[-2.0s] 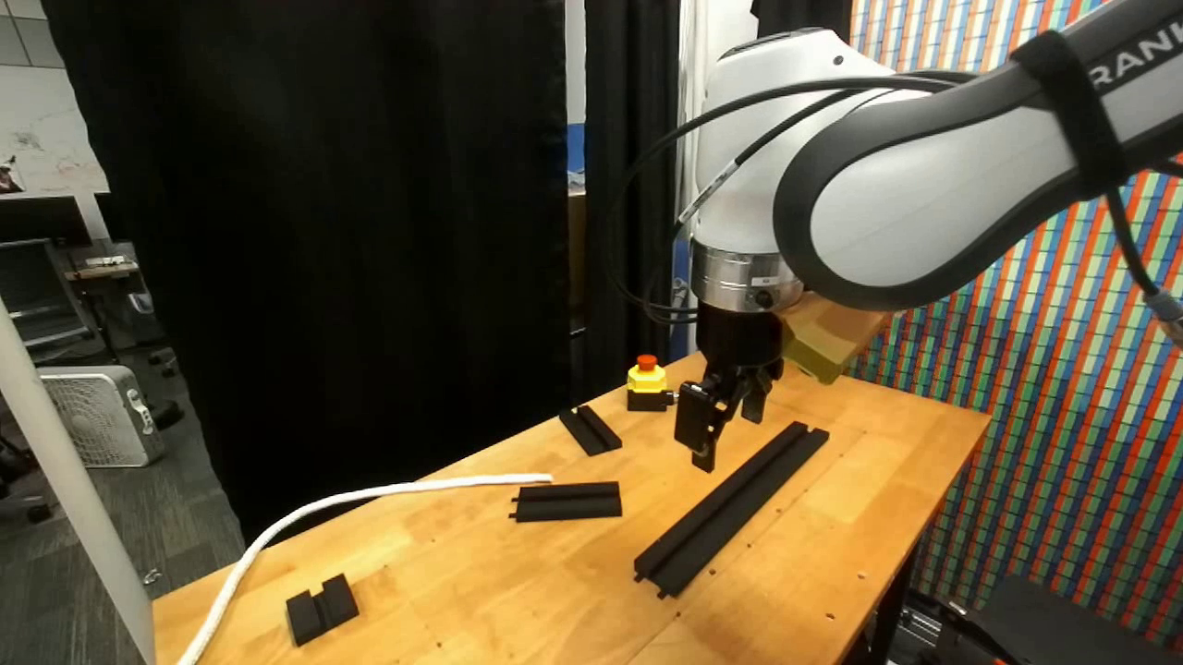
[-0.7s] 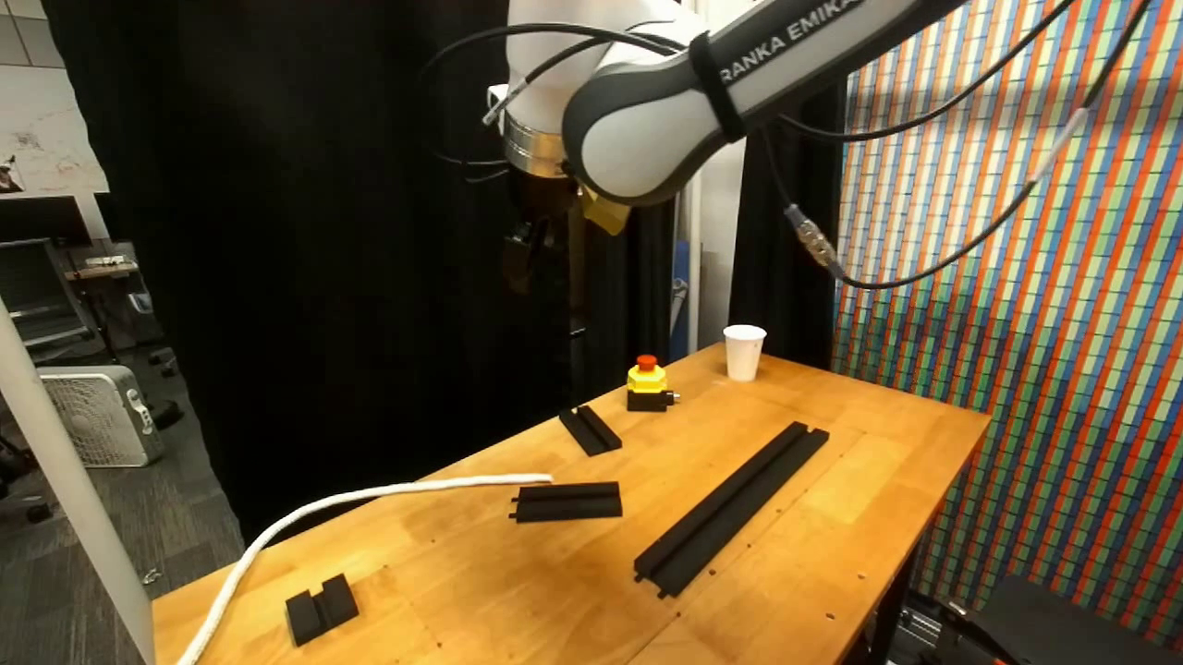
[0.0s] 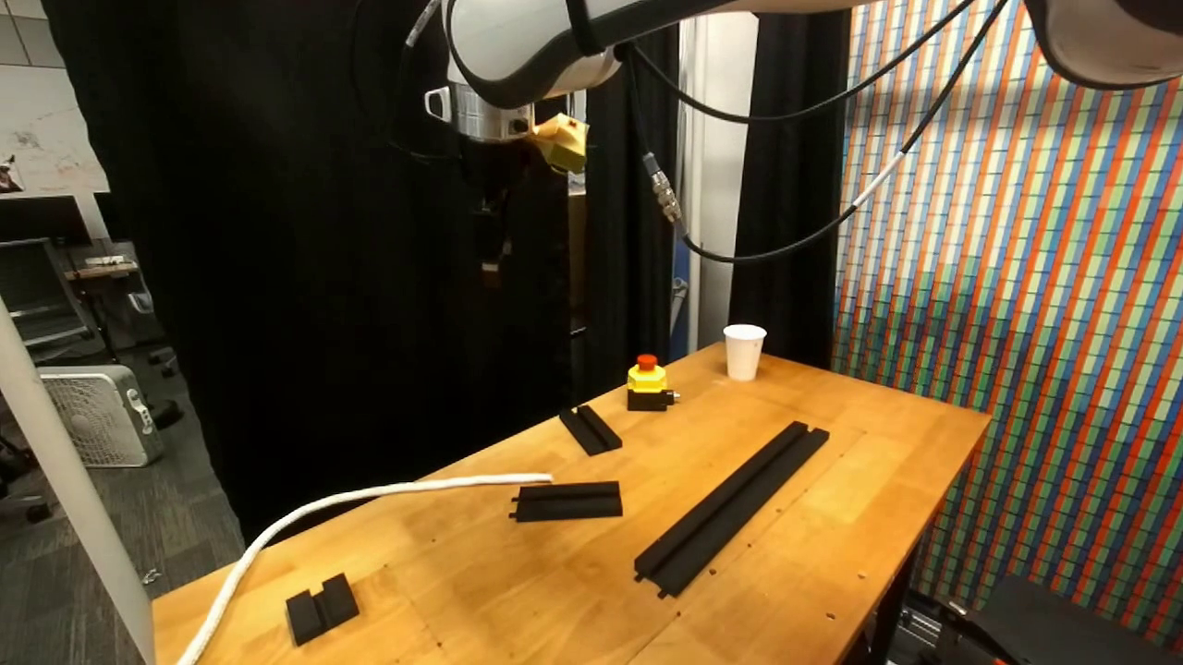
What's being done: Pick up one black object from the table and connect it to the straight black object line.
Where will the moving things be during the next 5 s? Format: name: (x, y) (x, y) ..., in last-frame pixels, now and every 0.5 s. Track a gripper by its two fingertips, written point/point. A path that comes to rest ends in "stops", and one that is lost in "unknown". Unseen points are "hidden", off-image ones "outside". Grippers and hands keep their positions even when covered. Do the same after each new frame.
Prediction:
gripper: (505, 252)/(496, 283) (532, 264)/(522, 296) (545, 331)/(530, 367) (531, 376)/(514, 416) (562, 417)/(556, 463) (580, 427)/(582, 473) (585, 437)/(590, 483) (585, 464)/(592, 510) (597, 469)/(603, 512) (592, 470)/(599, 512) (588, 477)/(595, 518)

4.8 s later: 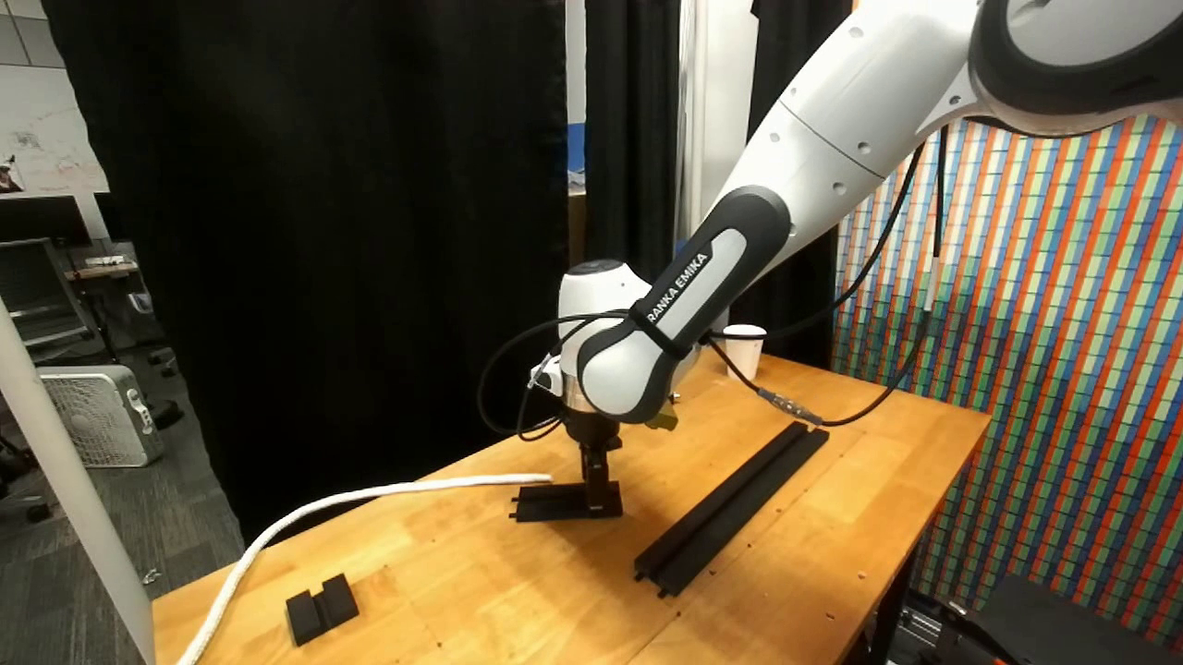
short black grooved track piece: (567, 501) (567, 501) (566, 502) (554, 509) (539, 521) (531, 530) (529, 538) (532, 562) (540, 608) (567, 616) (582, 611)
gripper: (589, 474)/(596, 515) (588, 481)/(595, 522) (587, 488)/(592, 518) (576, 492)/(582, 523) (546, 507)/(559, 540) (549, 507)/(570, 537) (551, 507)/(579, 539) (554, 523)/(588, 560) (558, 561)/(596, 604) (586, 571)/(624, 615) (600, 569)/(636, 612)

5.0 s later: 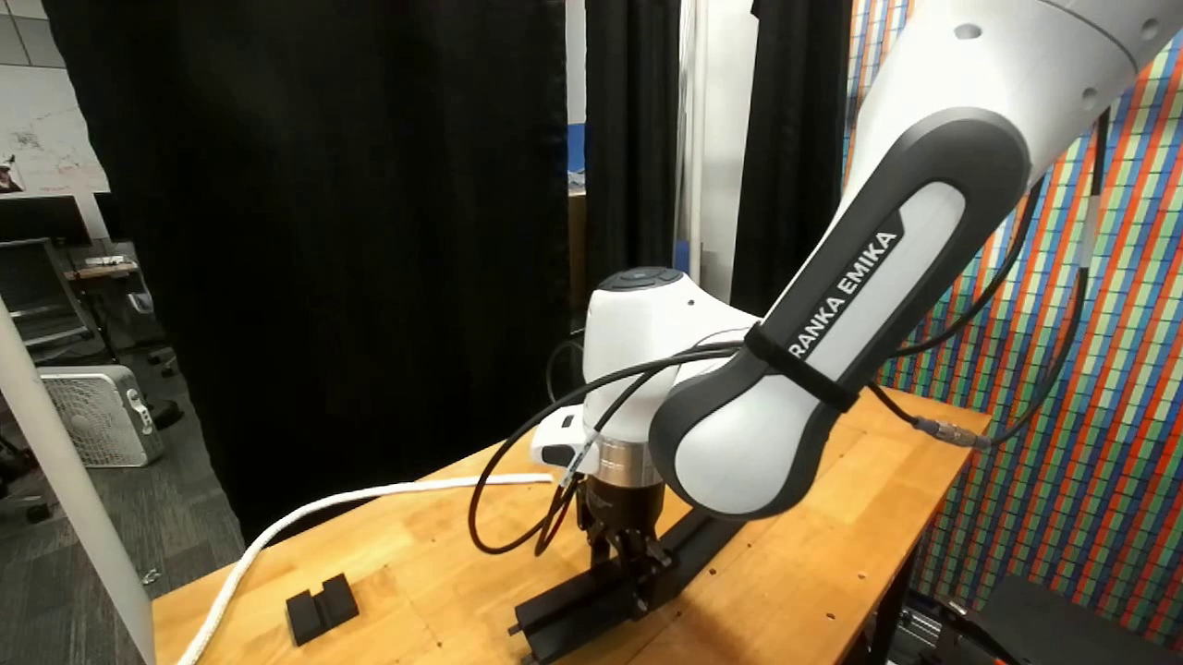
short black grooved track piece: (582, 611) (591, 618) (601, 617) (608, 615) (607, 613) (607, 612) (606, 611) (604, 610) (595, 614) (588, 611) (577, 594)
gripper: (600, 569)/(636, 612) (604, 577)/(641, 619) (616, 580)/(654, 620) (620, 573)/(660, 611) (618, 576)/(659, 612) (616, 577)/(657, 613) (615, 569)/(655, 604) (615, 569)/(653, 605) (607, 573)/(644, 610) (599, 573)/(636, 609) (585, 551)/(621, 588)

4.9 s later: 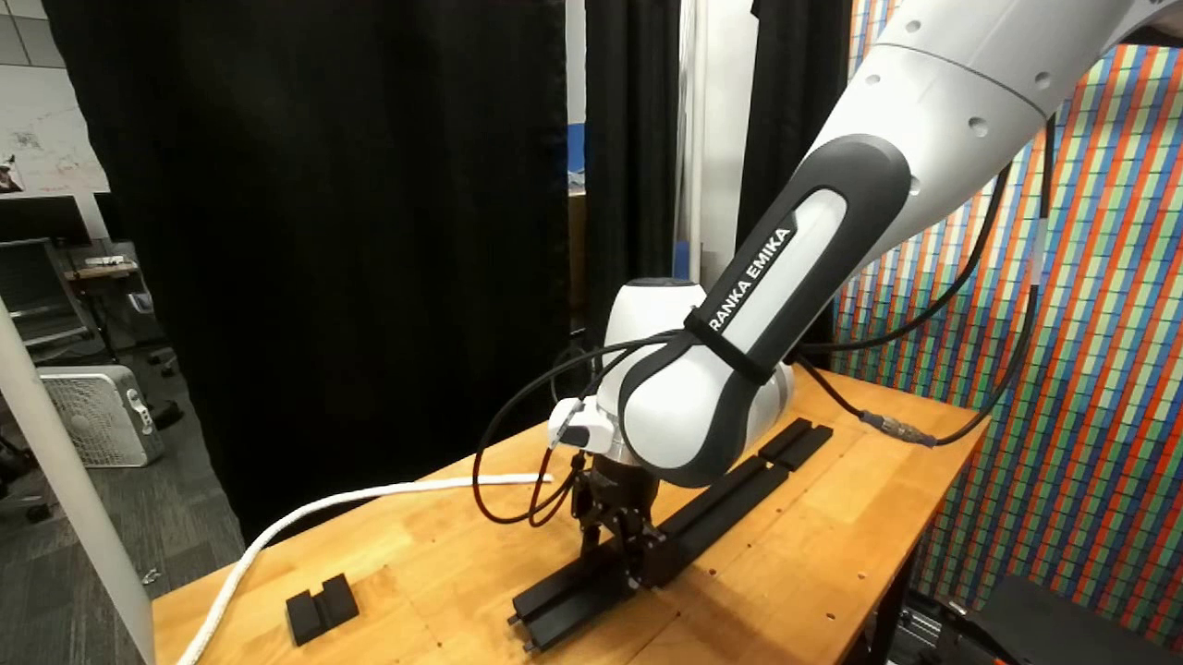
short black grooved track piece: (580, 595) (568, 593) (570, 602) (576, 601) (580, 597) (586, 604) (596, 606) (602, 607) (600, 602) stops
gripper: (589, 558)/(625, 595) (579, 554)/(614, 592) (579, 570)/(615, 608) (590, 569)/(625, 606) (594, 567)/(629, 604) (598, 572)/(634, 608) (608, 576)/(646, 611) (614, 575)/(653, 608) (609, 570)/(649, 602) stops

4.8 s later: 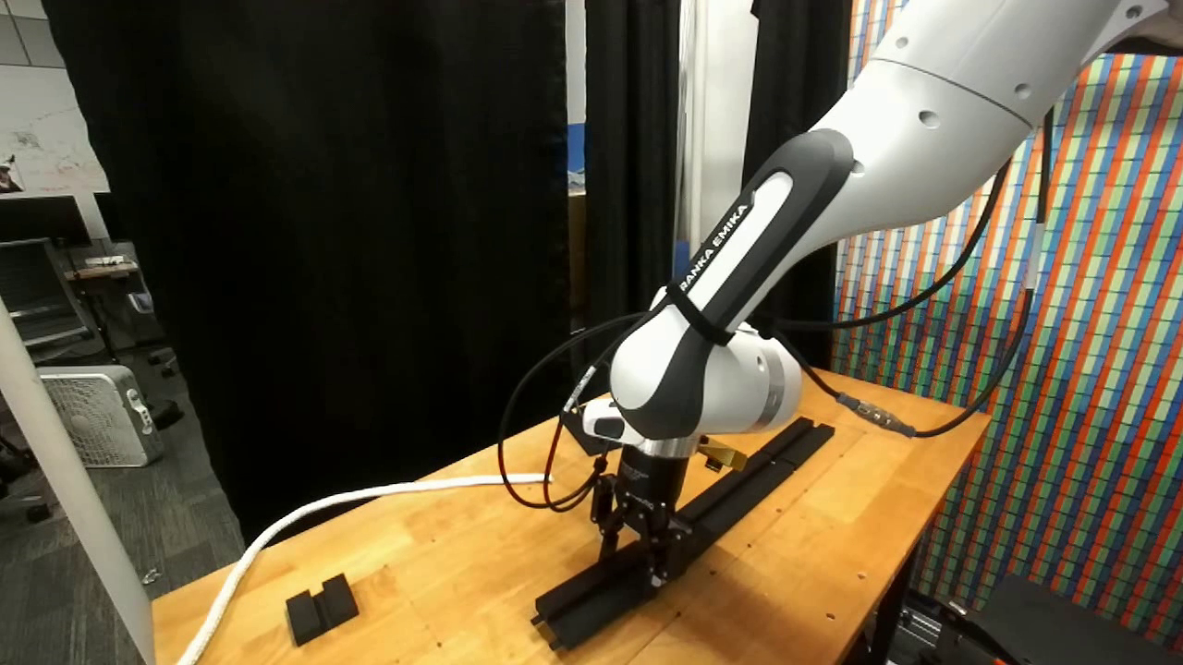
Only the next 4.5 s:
gripper: (608, 565)/(647, 597) (611, 564)/(649, 596) (613, 566)/(651, 598) (612, 565)/(650, 596) (607, 559)/(644, 590) (603, 539)/(649, 579) (588, 418)/(622, 457) (605, 258)/(617, 298) (650, 183)/(637, 228) (816, 164)/(784, 210)

